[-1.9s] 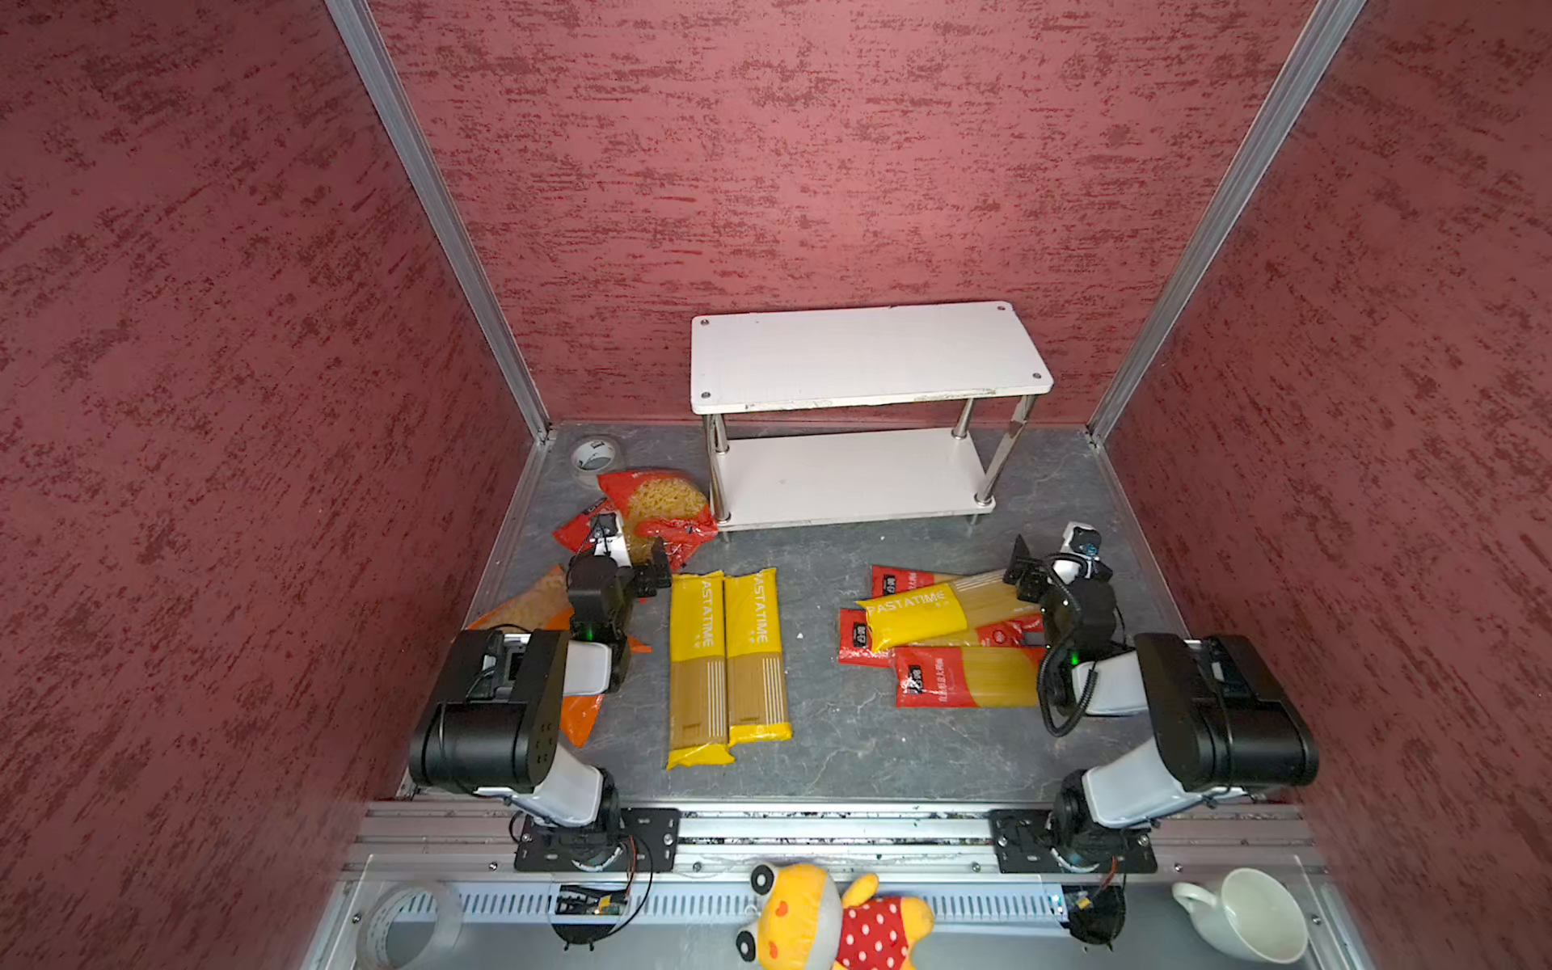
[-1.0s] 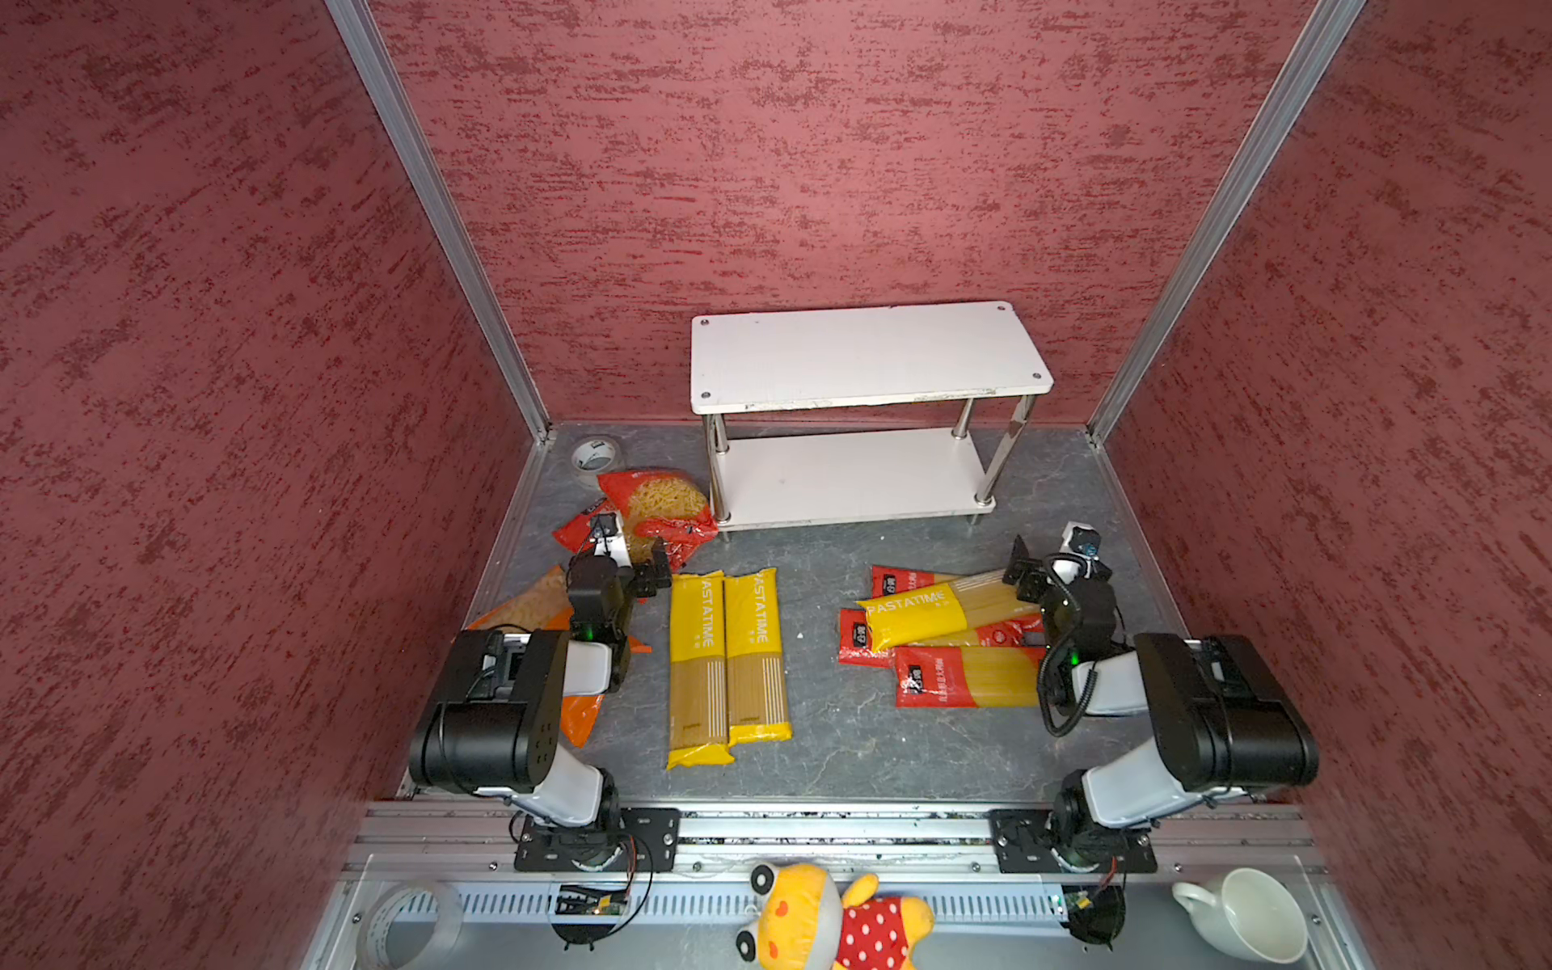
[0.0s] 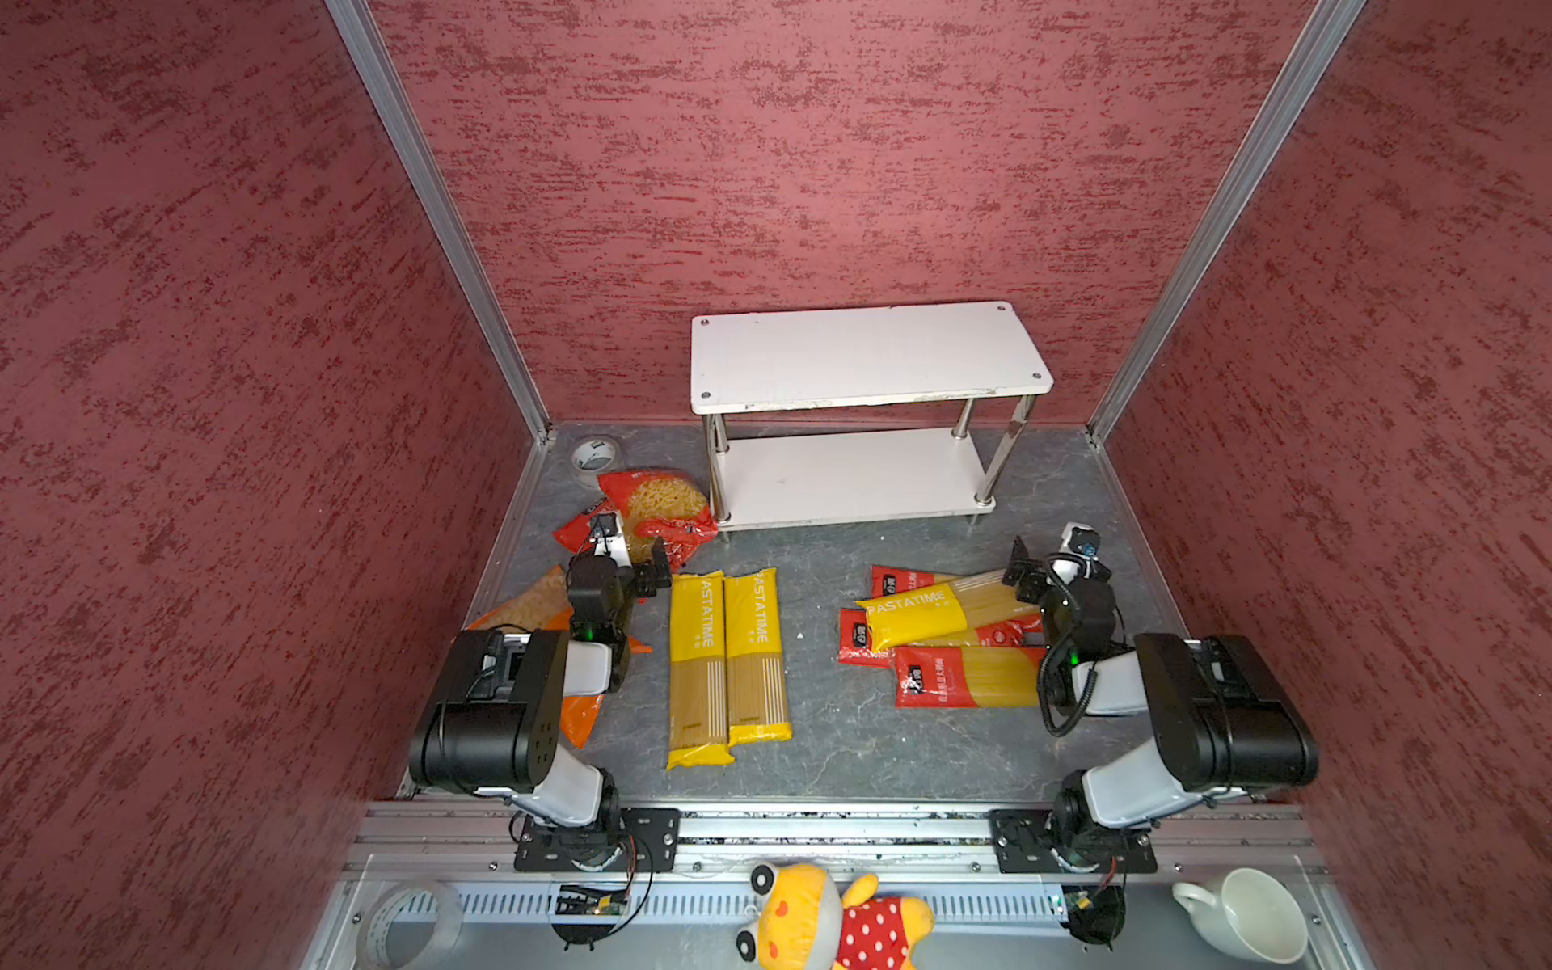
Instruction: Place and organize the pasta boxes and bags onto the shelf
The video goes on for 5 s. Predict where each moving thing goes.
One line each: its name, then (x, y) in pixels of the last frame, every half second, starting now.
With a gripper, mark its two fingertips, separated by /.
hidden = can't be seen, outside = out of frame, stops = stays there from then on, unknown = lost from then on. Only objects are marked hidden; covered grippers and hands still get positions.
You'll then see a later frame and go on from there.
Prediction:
robot's left gripper: (603, 544)/(659, 539) (603, 544)/(659, 539) (600, 544)/(657, 538) (585, 517)/(648, 508) (577, 531)/(622, 500) (684, 566)/(728, 552) (761, 616)/(805, 615) (843, 581)/(884, 593) (869, 589)/(906, 601) (877, 601)/(909, 612) (883, 607)/(912, 617)
robot's right gripper: (1018, 540)/(1076, 550) (1018, 540)/(1076, 550) (1018, 538)/(1076, 549) (1039, 477)/(1097, 497) (980, 494)/(1010, 515) (881, 551)/(910, 564) (855, 586)/(882, 596) (976, 567)/(1000, 593) (974, 613)/(989, 645) (971, 597)/(982, 628) (972, 599)/(978, 619)

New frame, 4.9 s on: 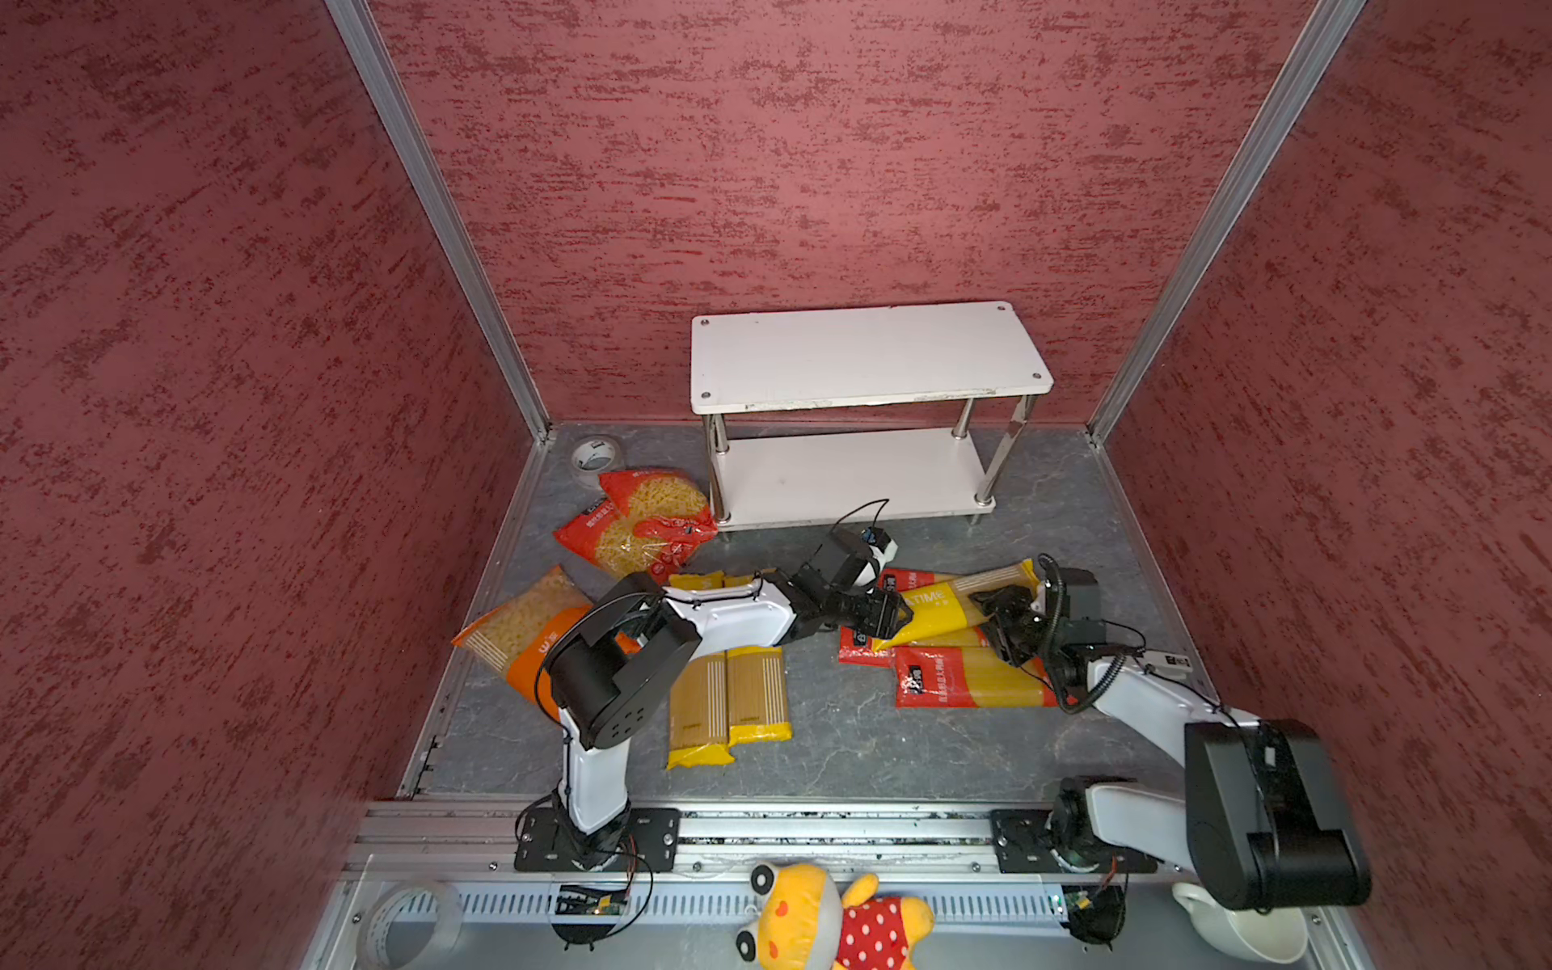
yellow spaghetti bag: (955, 604) (958, 599) (952, 578) (932, 552) (888, 534) (854, 529) (825, 494) (798, 451) (779, 411) (768, 375) (777, 365)
robot's left gripper: (883, 607)/(911, 617) (882, 595)/(911, 606) (865, 556)/(896, 567) (839, 540)/(866, 551) (846, 554)/(863, 567) (852, 551)/(856, 556) (841, 533)/(846, 536) (802, 472)/(807, 473) (776, 404)/(780, 403) (776, 397)/(779, 394) (755, 386)/(765, 369)
robot's right gripper: (971, 597)/(979, 621) (975, 598)/(977, 603) (972, 572)/(974, 575) (940, 545)/(942, 545) (890, 524)/(891, 523) (866, 511)/(867, 510) (864, 509)/(876, 493) (859, 498)/(872, 485) (821, 480)/(828, 471) (801, 460)/(802, 459) (796, 442)/(796, 445)

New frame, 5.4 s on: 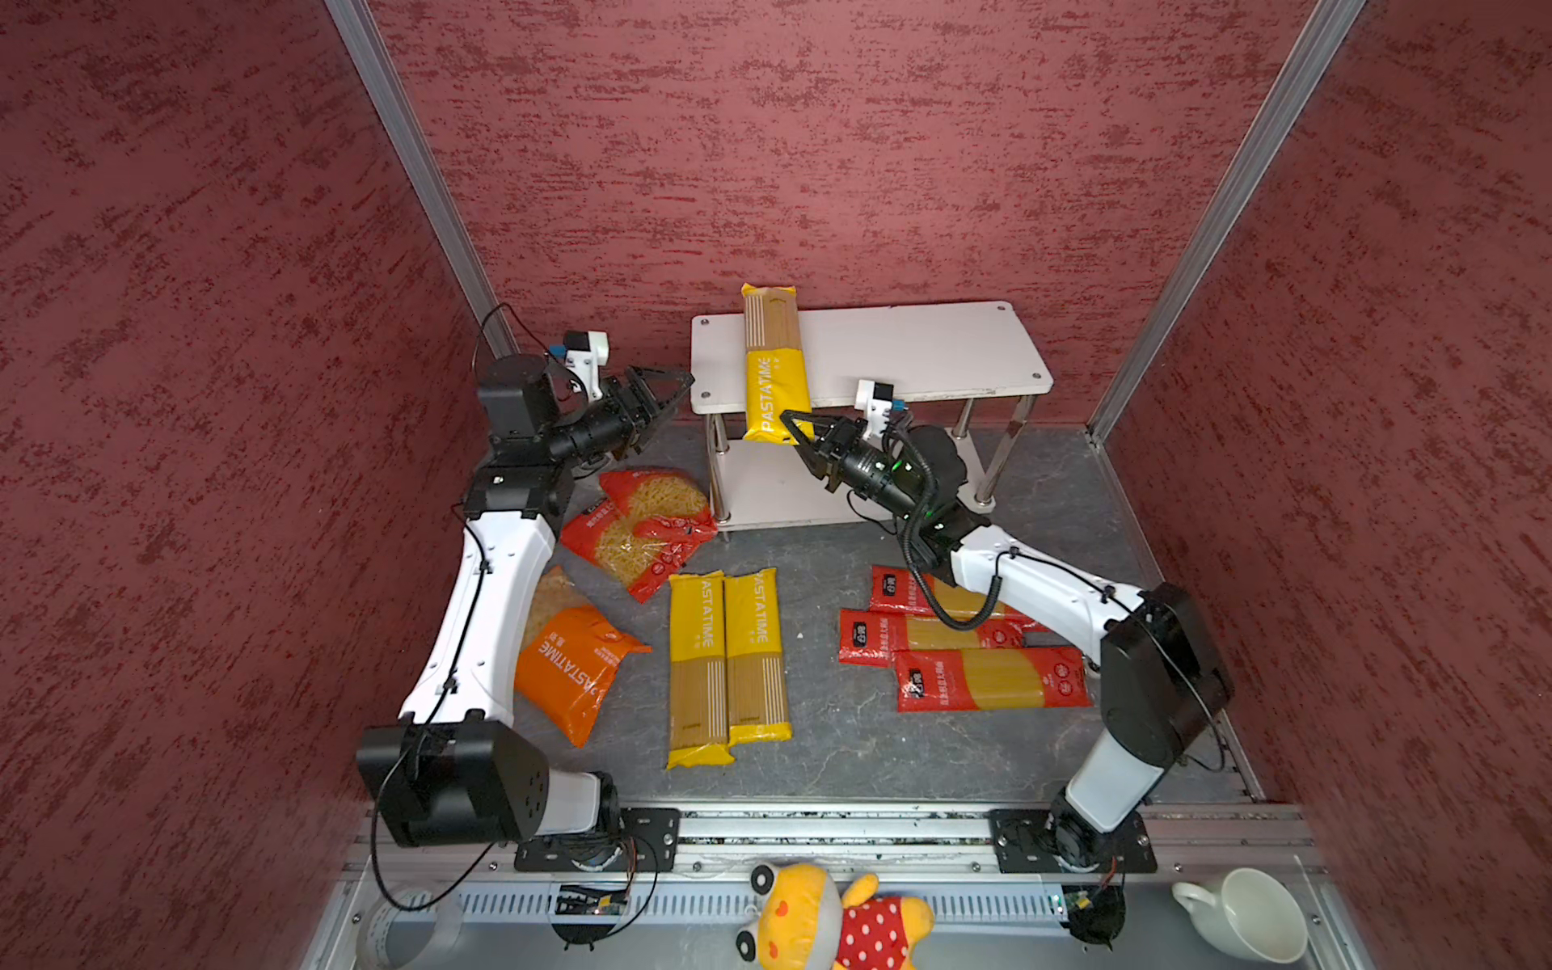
yellow spaghetti bag: (774, 364) (747, 361) (742, 361) (734, 355) (727, 350) stops
robot's left gripper: (677, 404)/(691, 379) (712, 437)/(730, 409) (736, 423)/(748, 405) (729, 404)/(732, 396) (724, 399)/(728, 392) (653, 413)/(668, 379) (676, 453)/(696, 423) (716, 418)/(731, 392) (717, 406)/(721, 398) (721, 404)/(724, 396) (712, 417)/(724, 389)
robot's right gripper: (785, 414)/(785, 419) (753, 410)/(757, 429) (810, 475)/(818, 488) (816, 498)/(826, 509) (827, 505)/(838, 516) (828, 505)/(838, 515) (816, 524)/(825, 533) stops

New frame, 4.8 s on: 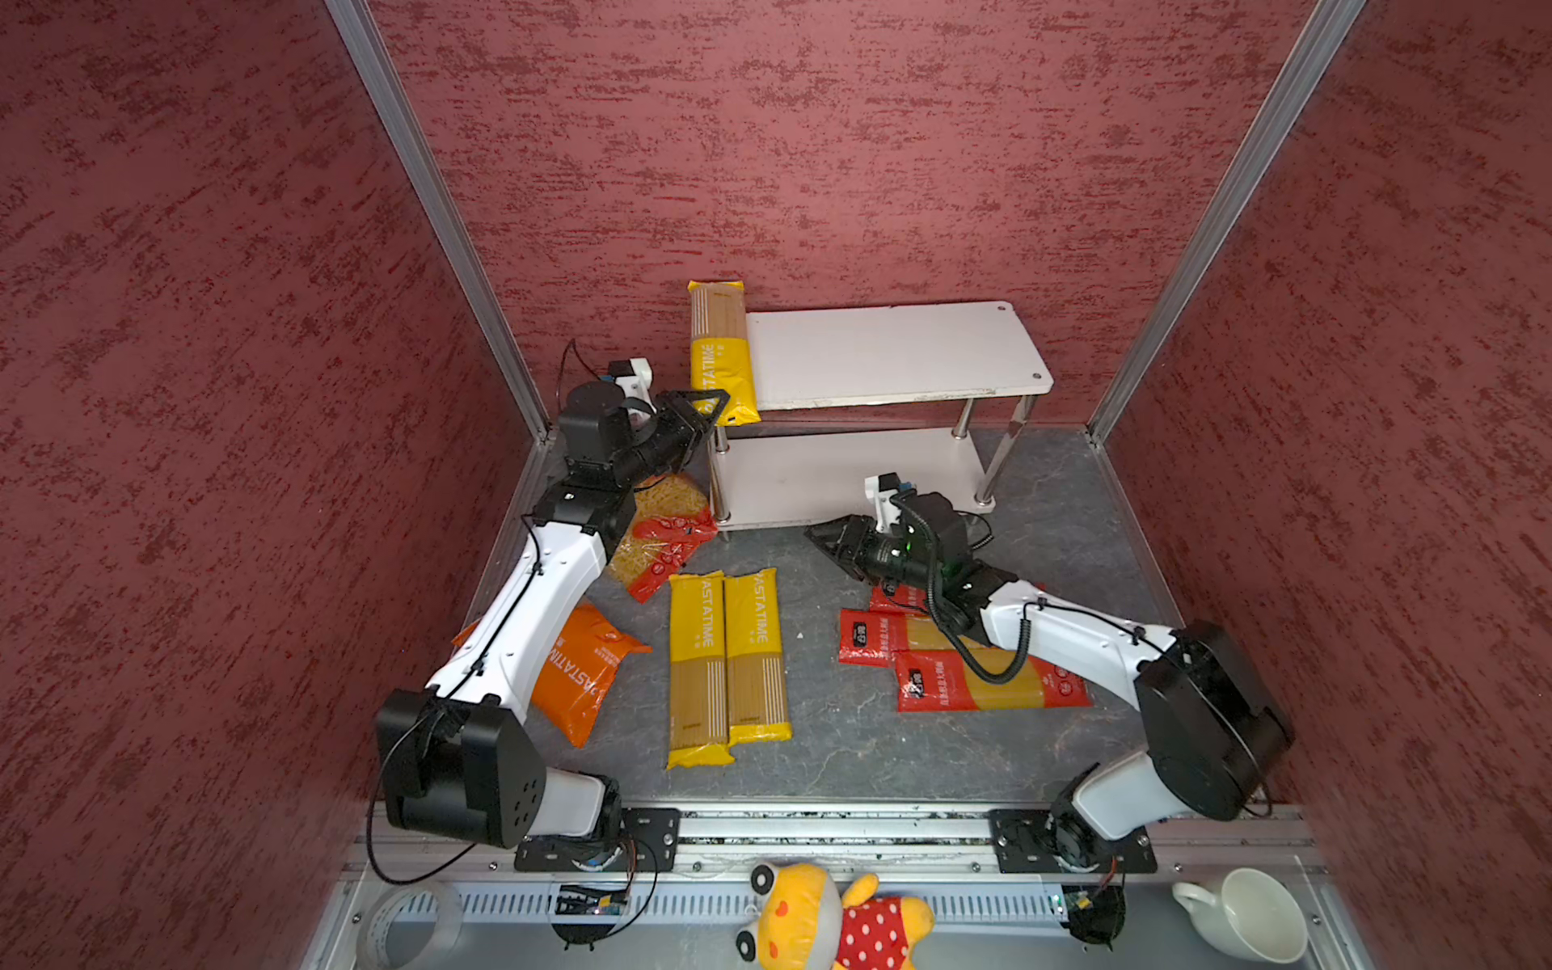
yellow spaghetti bag: (754, 655) (754, 655) (754, 655) (754, 655) (772, 647) (801, 634) (830, 621) (853, 623) (863, 630) stops
robot's left gripper: (721, 406)/(726, 394) (664, 443)/(677, 412) (690, 582)/(718, 560) (710, 636)/(741, 618) (712, 642)/(742, 623) (714, 621)/(743, 602) (731, 608)/(761, 591) (757, 605)/(787, 592) (770, 601)/(801, 594) (808, 645)/(839, 648) (805, 705)/(834, 701)
robot's right gripper: (808, 530)/(816, 539) (803, 537)/(812, 546) (783, 600)/(796, 609) (768, 638)/(784, 646) (757, 634)/(768, 640) (763, 635)/(767, 637) (811, 625)/(814, 626) (888, 618)/(893, 625) (906, 596)/(931, 609) (902, 557)/(930, 569) (890, 548)/(913, 558)

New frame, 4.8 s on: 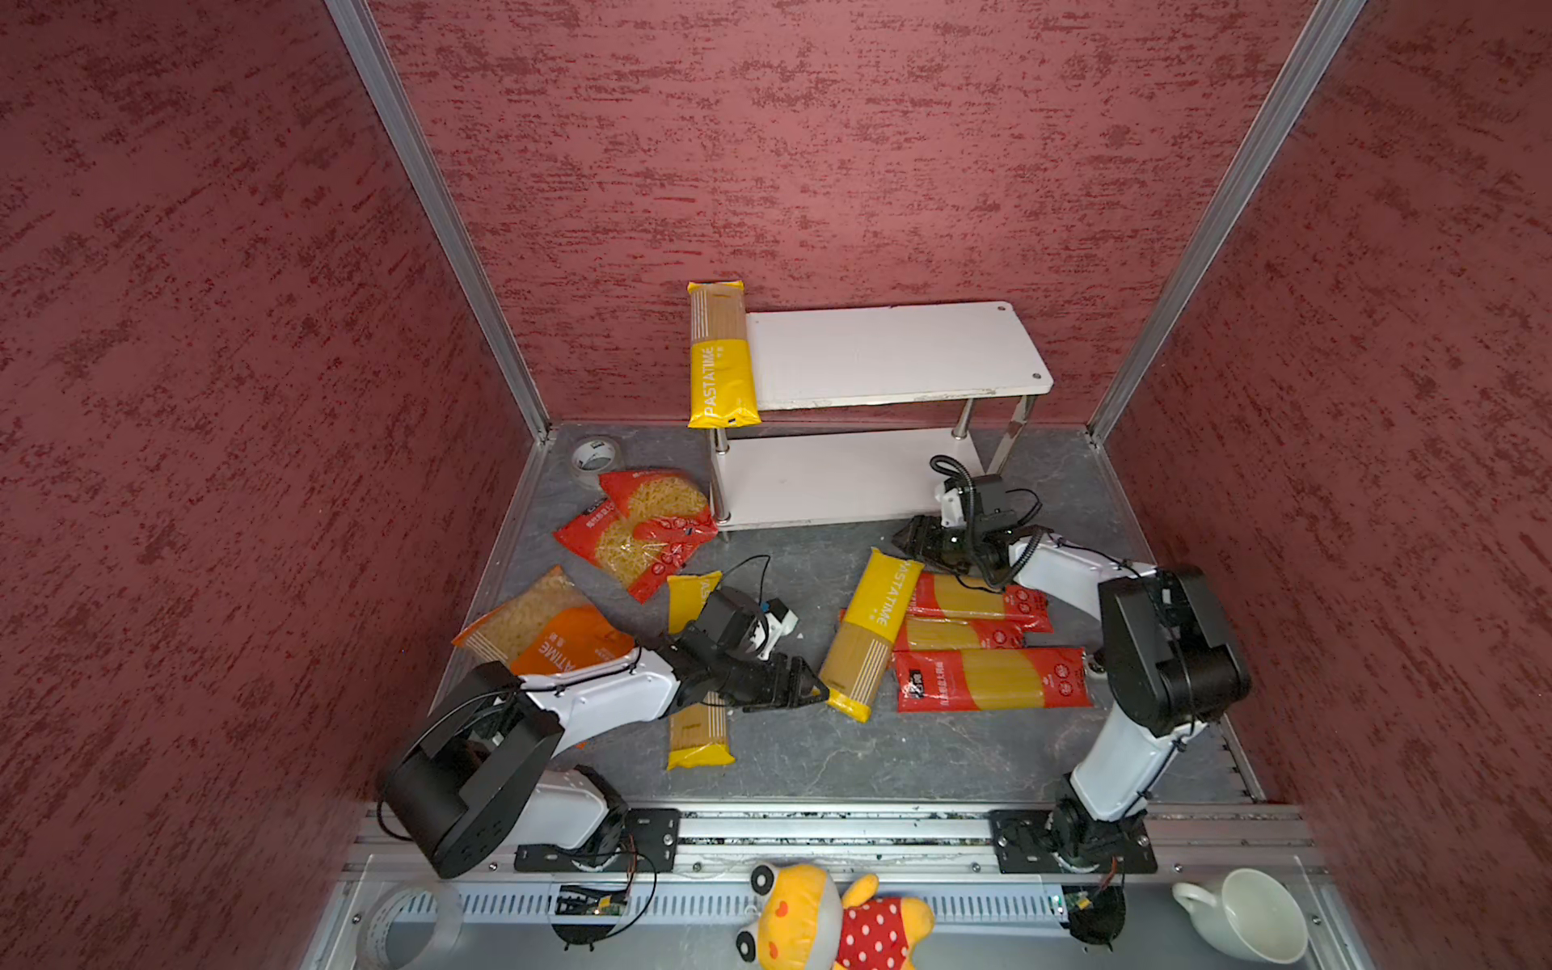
yellow spaghetti bag: (868, 633) (861, 642) (861, 645) (861, 644) (867, 634) (892, 604) (901, 630) (906, 641) (898, 618) (891, 595) (883, 574)
robot's left gripper: (796, 698)/(827, 695) (812, 687)/(837, 679) (803, 612)/(830, 601) (794, 639)/(825, 632) (794, 625)/(825, 619) (809, 609)/(842, 606) (781, 633)/(815, 624) (797, 674)/(829, 664) (823, 663)/(850, 652) (825, 627)/(843, 617) (805, 577)/(825, 566)
robot's right gripper: (893, 540)/(918, 551) (895, 562)/(916, 572) (911, 610)/(935, 621) (887, 598)/(902, 613) (891, 599)/(893, 604) (936, 576)/(937, 580) (941, 603)/(942, 608) (949, 628)/(951, 632) (947, 626)/(948, 631) (945, 609)/(946, 614) (930, 572)/(929, 576)

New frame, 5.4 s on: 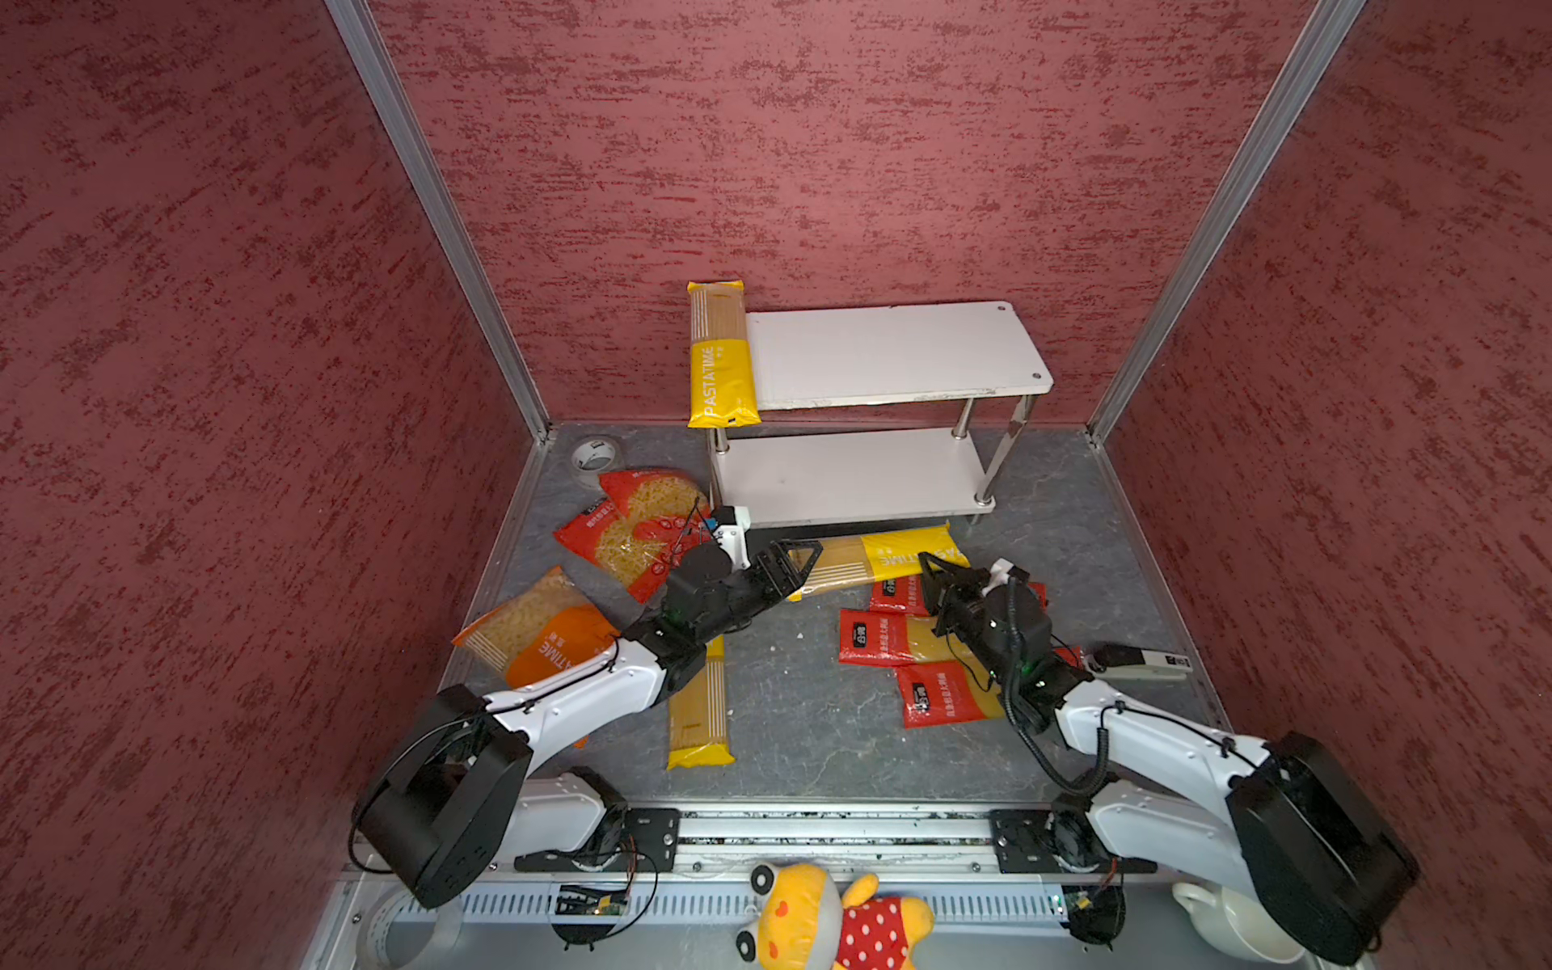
yellow spaghetti bag: (873, 560) (858, 558) (833, 544) (807, 537) (791, 550) (802, 586) (809, 597) (813, 590) (813, 578) (821, 550) (827, 533)
robot's left gripper: (797, 562)/(819, 546) (785, 557)/(801, 543) (783, 544)/(790, 539) (763, 519)/(772, 518) (745, 525)/(754, 528) (776, 557)/(784, 567) (782, 566)/(789, 578) (793, 559)/(799, 571) (791, 529)/(800, 547) (764, 464)/(798, 511) (740, 492)/(776, 519)
robot's right gripper: (919, 557)/(918, 561) (899, 552)/(898, 556) (884, 535)/(880, 552) (858, 553)/(856, 576) (844, 541)/(858, 552) (820, 534)/(838, 502) (815, 588)/(819, 551) (809, 598)/(810, 574) (806, 575)/(807, 562) (813, 569)/(816, 560) (844, 517)/(849, 508)

